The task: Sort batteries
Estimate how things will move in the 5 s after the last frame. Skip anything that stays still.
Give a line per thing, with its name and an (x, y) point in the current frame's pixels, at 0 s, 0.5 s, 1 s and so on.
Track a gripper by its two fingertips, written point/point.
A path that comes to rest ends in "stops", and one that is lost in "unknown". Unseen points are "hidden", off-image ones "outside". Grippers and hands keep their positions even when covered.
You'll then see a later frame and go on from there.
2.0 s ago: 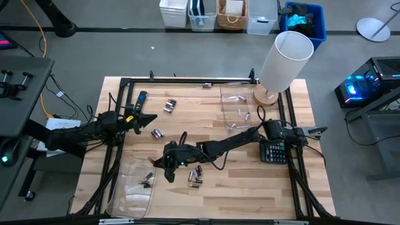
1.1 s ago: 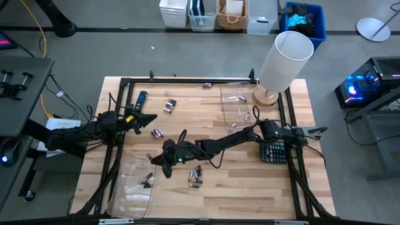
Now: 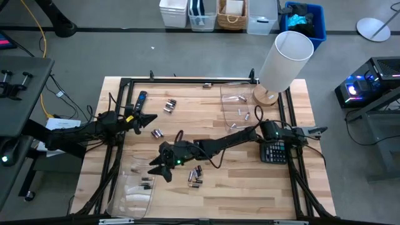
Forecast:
black and copper battery: (147, 179) (148, 176) (148, 172) (149, 166) stops
black and copper battery: (144, 184) (144, 182) (144, 179) (144, 174) stops
robot's left gripper: (157, 116)/(157, 116) (157, 116)/(157, 116) (157, 116)/(157, 116) (157, 116)/(157, 116) (157, 116)/(157, 116) (157, 116)/(157, 116) (157, 116)/(157, 116) (157, 116)/(157, 116) (157, 105)/(157, 105) (147, 122)/(151, 126) (144, 131)/(152, 130)
robot's right gripper: (148, 172)/(149, 165) (159, 167)/(161, 159) (204, 171)/(206, 162) (212, 156)/(216, 147) (232, 110)/(240, 106) (235, 106)/(240, 103) (223, 94)/(224, 94) (211, 83)/(215, 81) (220, 81)/(224, 77) (228, 84)/(232, 80) (228, 84)/(232, 80)

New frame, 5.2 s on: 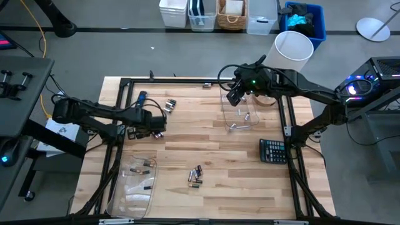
black and copper battery: (154, 134) (154, 134) hidden hidden hidden hidden hidden hidden (138, 195) (138, 200) (138, 209)
robot's left gripper: (147, 135)/(155, 133) (148, 137)/(156, 134) (148, 138)/(155, 134) (148, 139)/(153, 137) (150, 138)/(151, 138) (157, 148)/(157, 148) (131, 170)/(130, 171) (134, 176)/(133, 179) (145, 161)/(144, 168) (158, 122)/(164, 128) (159, 127)/(168, 128)
robot's right gripper: (228, 85)/(232, 80) (228, 86)/(232, 81) (228, 87)/(232, 82) (229, 86)/(233, 81) (225, 82)/(229, 77) (220, 86)/(223, 82) (217, 95)/(220, 91) (218, 94)/(221, 90) (219, 95)/(223, 91) (223, 81)/(227, 78) (218, 82)/(221, 79)

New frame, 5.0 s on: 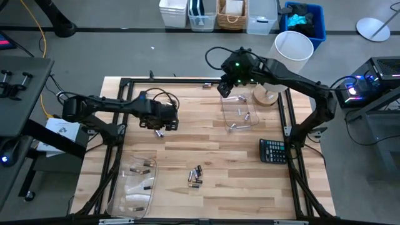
silver battery: (157, 133) (157, 133) (157, 133) (157, 133) hidden hidden (159, 132) (162, 132) (167, 131) (172, 131) (177, 130)
silver battery: (161, 133) (161, 133) (161, 133) (161, 133) hidden hidden hidden (233, 98) (235, 119) (236, 123) (236, 123)
robot's left gripper: (159, 127)/(168, 128) (159, 130)/(167, 129) (159, 131)/(166, 129) (158, 134)/(166, 132) (159, 134)/(166, 132) (166, 128)/(167, 128) (199, 100)/(200, 100) (230, 97)/(231, 99) (224, 100)/(227, 106) (193, 101)/(199, 107) (179, 125)/(187, 126)
robot's right gripper: (218, 82)/(221, 79) (214, 82)/(217, 78) (214, 82)/(217, 78) (214, 82)/(217, 78) (214, 82)/(217, 77) (218, 79)/(221, 75) (219, 68)/(222, 64) (220, 58)/(223, 54) (220, 56)/(223, 52) (223, 54)/(226, 50) (226, 53)/(230, 49)

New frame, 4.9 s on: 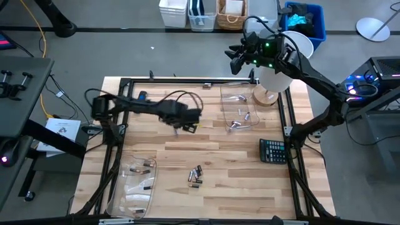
silver battery: (176, 131) (183, 131) (194, 133) (202, 138) hidden hidden hidden hidden hidden (174, 122) (186, 119)
robot's left gripper: (177, 122)/(185, 125) (180, 125)/(188, 125) (182, 125)/(189, 125) (194, 121)/(198, 127) (205, 131)/(210, 137) (213, 141)/(218, 147) (205, 137)/(211, 143) (176, 131)/(182, 137) (161, 123)/(167, 128) (161, 123)/(166, 126) (176, 117)/(181, 118)
robot's right gripper: (225, 52)/(229, 48) (227, 57)/(230, 53) (228, 58)/(232, 54) (226, 62)/(229, 59) (224, 78)/(229, 74) (230, 76)/(235, 72) (231, 74)/(236, 70) (232, 75)/(236, 71) (231, 77)/(236, 73) stops

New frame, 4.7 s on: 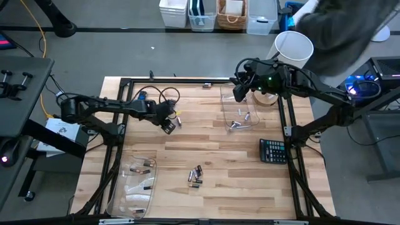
silver battery: (179, 121) (191, 118) (202, 114) (205, 118) (207, 120) (209, 120) hidden hidden hidden hidden hidden
robot's left gripper: (165, 120)/(169, 124) (183, 111)/(188, 112) (203, 105)/(208, 105) (204, 110)/(210, 111) (198, 106)/(204, 108) (206, 110)/(212, 112) (208, 117)/(214, 117) (207, 121)/(212, 121) (206, 121)/(207, 122) (209, 107)/(210, 107) (231, 99)/(231, 100)
robot's right gripper: (230, 79)/(234, 75) (232, 74)/(237, 71) (238, 64)/(243, 62) (241, 58)/(246, 55) (241, 56)/(247, 53) (241, 56)/(246, 54) (245, 51)/(250, 50) (249, 47)/(255, 44) (250, 47)/(255, 44) (249, 47)/(254, 44) (247, 40)/(251, 38)

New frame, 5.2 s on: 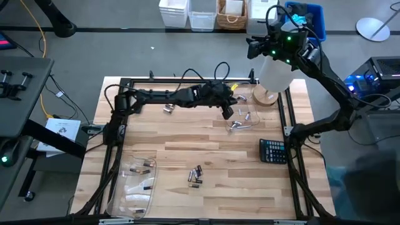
silver battery: (168, 110) (168, 110) (168, 110) hidden hidden hidden hidden (233, 104) (239, 104) (246, 104) (246, 104)
robot's left gripper: (236, 101)/(236, 102) (230, 98)/(233, 105) (203, 89)/(210, 94) (166, 106)/(173, 111) (164, 106)/(167, 113) (168, 112)/(168, 116) (184, 122)/(184, 123) (227, 110)/(228, 111) (212, 93)/(216, 101) (170, 96)/(174, 103) (168, 103)/(169, 110)
robot's right gripper: (246, 39)/(251, 38) (245, 40)/(249, 38) (245, 43)/(250, 41) (235, 58)/(239, 55) (230, 60)/(234, 57) (229, 59)/(233, 57) (231, 60)/(234, 58) (245, 53)/(249, 50) stops

